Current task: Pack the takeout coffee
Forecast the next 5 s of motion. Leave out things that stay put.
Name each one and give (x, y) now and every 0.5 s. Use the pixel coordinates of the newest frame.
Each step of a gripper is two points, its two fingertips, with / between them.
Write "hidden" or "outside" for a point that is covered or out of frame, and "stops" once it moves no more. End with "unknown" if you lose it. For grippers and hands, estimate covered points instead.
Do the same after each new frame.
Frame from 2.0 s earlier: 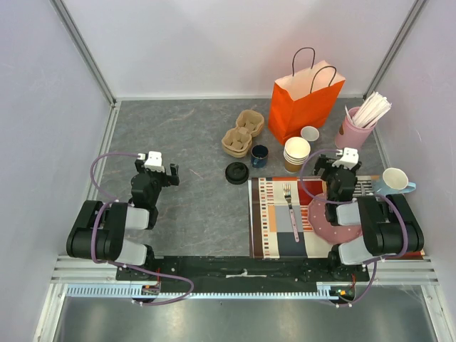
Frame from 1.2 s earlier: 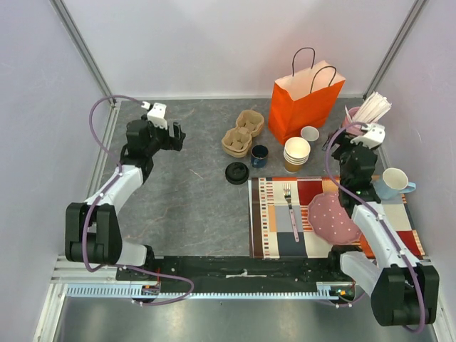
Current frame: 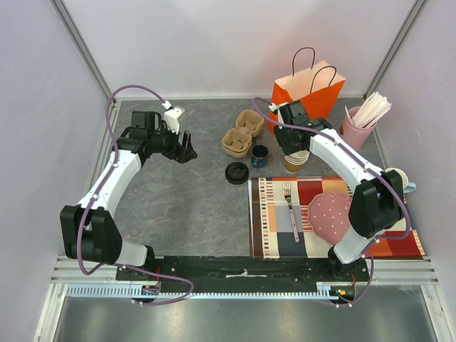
brown paper cup: (296, 152) (296, 152) (296, 151) (296, 137) hidden (212, 193) (210, 193) (206, 192) stops
robot's left gripper: (183, 148)/(196, 155) (183, 149)/(196, 156) (183, 149)/(197, 156) (184, 149)/(197, 156) (179, 146)/(193, 153) (149, 143)/(166, 146) stops
robot's right gripper: (284, 152)/(291, 150) (287, 150)/(288, 150) (288, 149)/(288, 149) (291, 134)/(291, 134) (258, 126)/(258, 126) (207, 190)/(207, 190) (206, 198)/(206, 198) (201, 205)/(202, 191) (200, 166)/(206, 154) (231, 160)/(234, 158) (238, 162)/(242, 160)

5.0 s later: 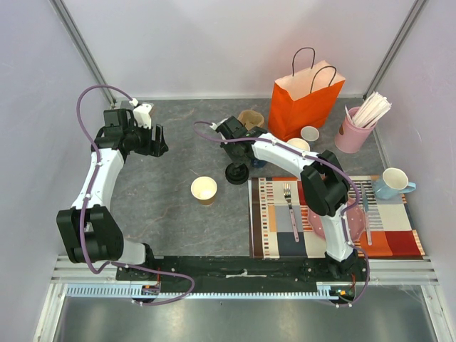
black cup lid: (237, 172) (237, 173) (236, 174) (236, 173) (234, 172) (233, 172) (233, 175) (233, 177) (233, 176) (230, 173) (228, 169)
black cup lid: (237, 174) (237, 175) (236, 176) (236, 175) (234, 173) (233, 174) (233, 177) (233, 179) (233, 178) (230, 174) (228, 170)
robot's right gripper: (238, 162)/(242, 160) (240, 165)/(244, 163) (243, 168)/(244, 167) (243, 167)/(243, 167) (243, 163)/(243, 163) (239, 164)/(239, 164) (238, 169)/(239, 168) (237, 169)/(241, 166) (239, 170)/(240, 169) (241, 169)/(241, 169) (236, 162)/(236, 162)

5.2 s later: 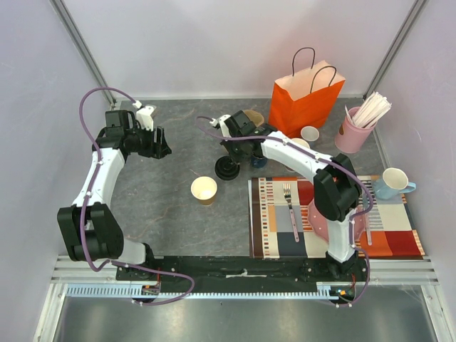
black cup lid: (227, 167) (216, 144) (207, 128) (208, 129) (215, 131) (215, 154) (205, 182) (204, 184) stops
black cup lid: (227, 169) (214, 145) (204, 129) (199, 131) (189, 131) (168, 133) (147, 139) stops
robot's left gripper: (158, 148)/(171, 151) (181, 135)/(189, 140) (201, 138)/(203, 143) (202, 141)/(202, 141) (201, 139)/(201, 139) (178, 132)/(178, 132) (156, 139)/(156, 139) stops
robot's right gripper: (235, 160)/(235, 160) (226, 132)/(226, 132) (216, 125)/(216, 125) (216, 124)/(216, 124) (229, 122)/(229, 122) (215, 149)/(215, 149) (213, 173)/(213, 173) (209, 173)/(209, 173) (209, 174)/(209, 174) stops

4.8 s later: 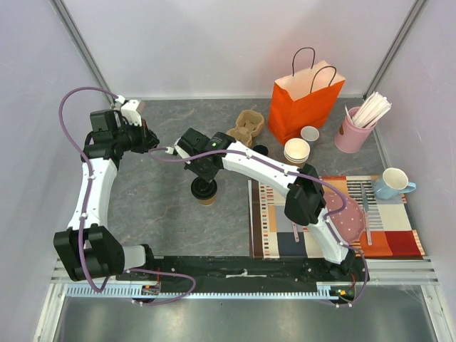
black cup lid: (147, 140) (147, 140) (150, 140) (166, 138) (182, 140) (185, 144) (191, 144) (191, 146) (191, 145) (193, 143) (202, 139)
robot's left gripper: (158, 140)/(158, 140) (158, 141)/(158, 141) (161, 141)/(161, 141) (176, 143)/(176, 143) (189, 155)/(189, 155) (188, 154)/(188, 154) (195, 158)/(195, 158) (196, 161)/(196, 161) (196, 162)/(196, 162) (198, 155)/(198, 156) (198, 145)/(199, 153)
robot's right gripper: (209, 177)/(209, 177) (209, 178)/(209, 177) (204, 180)/(210, 171) (214, 153)/(226, 138) (197, 138)/(203, 130) (196, 153)/(198, 142) (212, 163)/(211, 143) (199, 167)/(198, 155) (195, 162)/(194, 161) (196, 157)/(196, 156) (201, 150)/(201, 150)

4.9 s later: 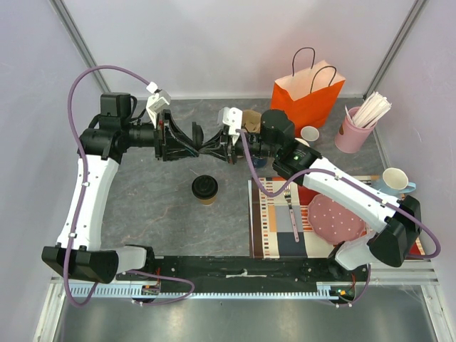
black cup lid: (197, 137) (216, 146) (235, 162) (238, 171) (233, 175) (233, 177) stops
robot's left gripper: (199, 148)/(199, 153) (190, 135)/(197, 144) (181, 139)/(191, 145) (179, 143)/(190, 149) (179, 143)/(189, 149) (183, 151)/(188, 154) (198, 180)/(198, 180) (199, 183)/(199, 183) stops
robot's right gripper: (199, 150)/(199, 149) (211, 156)/(212, 156) (231, 166)/(231, 166) (233, 176)/(233, 176) (231, 176)/(232, 175) (229, 173)/(233, 169) (208, 166)/(208, 166) (202, 179)/(202, 179) (203, 185)/(203, 185) (205, 182)/(205, 182) (208, 187)/(208, 187)

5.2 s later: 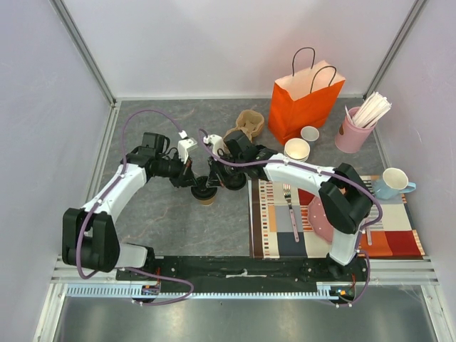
orange paper bag: (304, 102) (304, 102) (304, 102) (303, 103) (300, 103) (300, 102) (302, 100) (298, 90) (261, 74) (194, 141) (177, 170)
robot's left gripper: (198, 183)/(198, 183) (193, 159)/(200, 168) (185, 144)/(195, 150) (182, 148)/(192, 153) (176, 149)/(187, 155) (175, 149)/(185, 156) (175, 149)/(185, 156) (171, 148)/(182, 155) (137, 144)/(151, 148) (98, 145)/(115, 145) (99, 142)/(117, 142)
robot's right gripper: (208, 185)/(208, 185) (212, 146)/(224, 135) (276, 72)/(298, 65) (279, 93)/(295, 85) (283, 78)/(303, 68) (278, 98)/(294, 85) (287, 96)/(287, 96) (295, 71)/(295, 71) (243, 71)/(243, 71) (176, 145)/(176, 145) (170, 198)/(170, 198)

